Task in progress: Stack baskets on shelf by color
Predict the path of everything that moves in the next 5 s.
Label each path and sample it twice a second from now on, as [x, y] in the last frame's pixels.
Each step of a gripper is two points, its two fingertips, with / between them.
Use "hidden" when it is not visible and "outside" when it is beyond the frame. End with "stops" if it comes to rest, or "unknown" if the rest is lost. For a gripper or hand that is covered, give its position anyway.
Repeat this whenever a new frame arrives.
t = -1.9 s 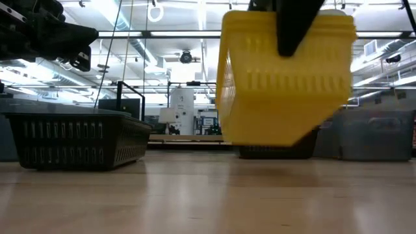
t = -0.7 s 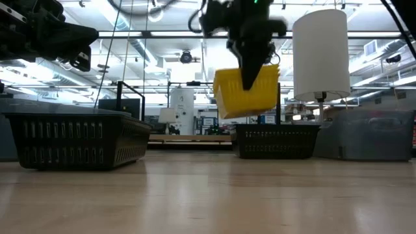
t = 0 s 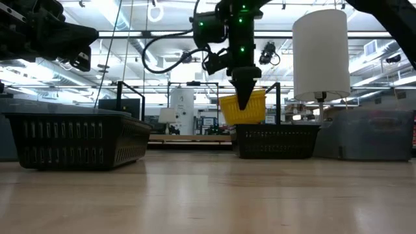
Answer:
stack of yellow baskets: [243, 109] [251, 114] [252, 120] [252, 120] [252, 120] [252, 120] [255, 120] stops
robot's right gripper: [242, 108]/[242, 107] [250, 110]/[249, 109] [254, 108]/[253, 107] [261, 100]/[259, 97] [250, 95]/[248, 93] [219, 95]/[219, 94] [227, 110]/[227, 108] [202, 85]/[203, 85] [154, 35]/[157, 41] outside outside

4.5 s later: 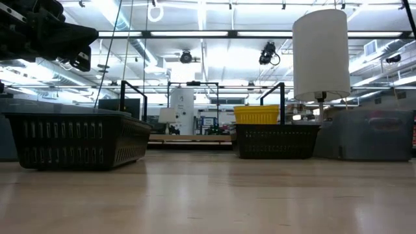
black slotted basket: [81, 140] [81, 140] [81, 140] [81, 140] [85, 140] [107, 135] [138, 109] [182, 67] [226, 37] [254, 26] [272, 36]
robot's right gripper: outside outside [30, 41]/[45, 49] [34, 87]/[62, 92] [64, 132]/[78, 128] [113, 147]/[114, 147] [147, 116]/[148, 116] [187, 64]/[187, 64] [237, 35]/[237, 35] outside [272, 30]/[272, 30]

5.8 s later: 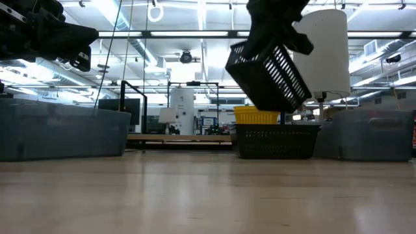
stack of yellow baskets: [256, 120] [256, 120] [256, 120] [256, 120] [256, 120] [256, 120] [256, 120] [253, 120] [248, 121] stops
black slotted basket: [268, 76] [282, 96] [281, 103] [278, 138] [278, 138] [278, 138] [278, 138] [268, 138] [252, 137] [231, 121] [204, 96]
black slotted basket: [276, 141] [276, 141] [278, 142] [278, 142] [278, 142] [278, 142] [278, 142] [268, 142] [252, 140] [231, 125] [204, 100]
robot's right gripper: [245, 57]/[245, 58] [254, 82]/[255, 83] [250, 83]/[257, 87] [246, 82]/[255, 88] [234, 94]/[243, 99] [221, 110]/[231, 112] [230, 124]/[242, 126] [231, 133]/[239, 134] [228, 129]/[231, 130] [227, 105]/[227, 107] [186, 56]/[186, 56]

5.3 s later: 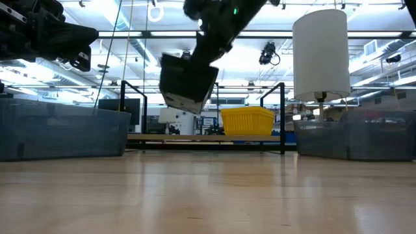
black slotted basket: [188, 82] [193, 101] [196, 107] [198, 117] stops
black slotted basket: [187, 86] [192, 104] [196, 110] [198, 120] stops
robot's right gripper: [186, 71]/[186, 71] [190, 92]/[191, 92] [194, 95]/[195, 95] [196, 98]/[199, 98] [212, 92]/[216, 92] [230, 106]/[234, 105] [242, 119]/[244, 117] [247, 119]/[248, 119] [257, 120]/[257, 119] [259, 120]/[258, 119] [261, 120]/[260, 119]

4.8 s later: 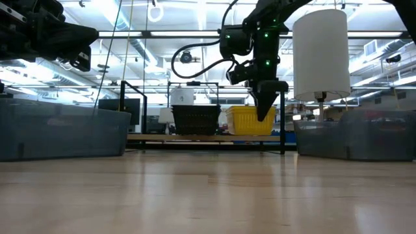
robot's right gripper: [261, 120]/[260, 119] [263, 121]/[262, 119] [251, 99]/[249, 98] [204, 76]/[205, 76] [168, 82]/[171, 82] [159, 88]/[164, 87] [167, 105]/[169, 100] [175, 109]/[179, 103] [179, 110]/[183, 105] [180, 91]/[183, 87] [213, 52]/[215, 56]

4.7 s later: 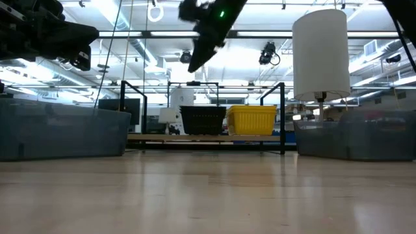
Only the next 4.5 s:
translucent gray bin: [359, 136] [359, 136] [359, 136] [357, 136] [354, 136] [333, 134] [311, 133] [298, 132] stops
robot's right gripper: [189, 72]/[191, 70] [237, 52]/[237, 56] [299, 78]/[294, 81] [351, 114]/[341, 112] [334, 137]/[327, 136] [304, 134]/[300, 138] [248, 102]/[246, 110] [191, 19]/[192, 31] outside/[141, 0] outside

